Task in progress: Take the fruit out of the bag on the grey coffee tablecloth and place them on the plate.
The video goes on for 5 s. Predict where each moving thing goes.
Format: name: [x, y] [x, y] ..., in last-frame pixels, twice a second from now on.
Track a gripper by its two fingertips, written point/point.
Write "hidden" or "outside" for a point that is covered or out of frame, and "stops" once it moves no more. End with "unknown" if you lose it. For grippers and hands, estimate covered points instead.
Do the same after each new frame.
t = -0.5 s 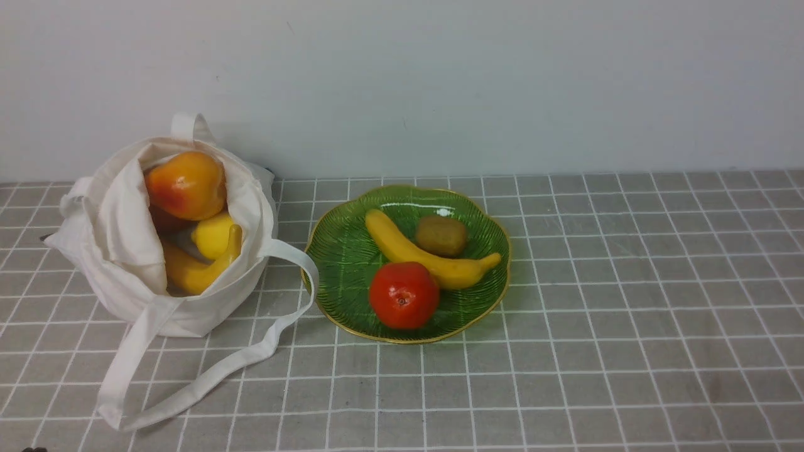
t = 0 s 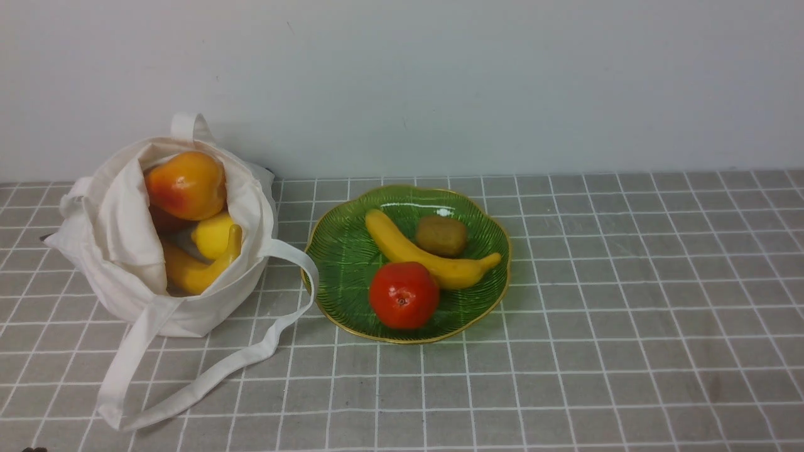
yellow banana with hooked stem: [200, 267] [200, 267] [200, 267] [200, 267] [200, 267] [200, 267] [200, 267] [197, 270] [187, 206] [293, 162] [349, 252]
orange-red mango: [186, 185] [186, 185] [186, 185] [186, 185] [186, 185] [186, 182] [186, 180] [190, 182] [193, 173] [167, 203] [171, 208]
robot's left gripper: outside outside [8, 400]/[8, 400] outside [140, 225]/[140, 225] [197, 204]/[222, 208] [212, 214]/[251, 221] [228, 241]/[239, 243] [214, 167]/[221, 169] [318, 116]/[326, 117] [385, 226]/[391, 229]

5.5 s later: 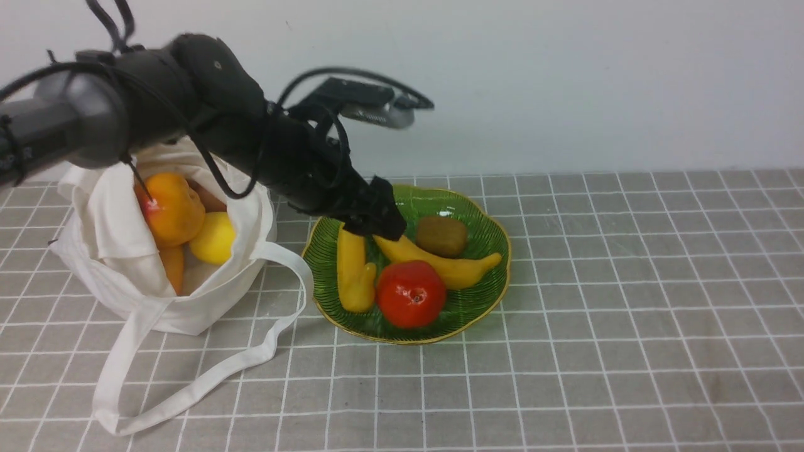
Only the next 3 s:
robot's left gripper: [359, 217]/[398, 233] [213, 34]/[214, 34] [58, 226]/[58, 226] outside outside outside outside

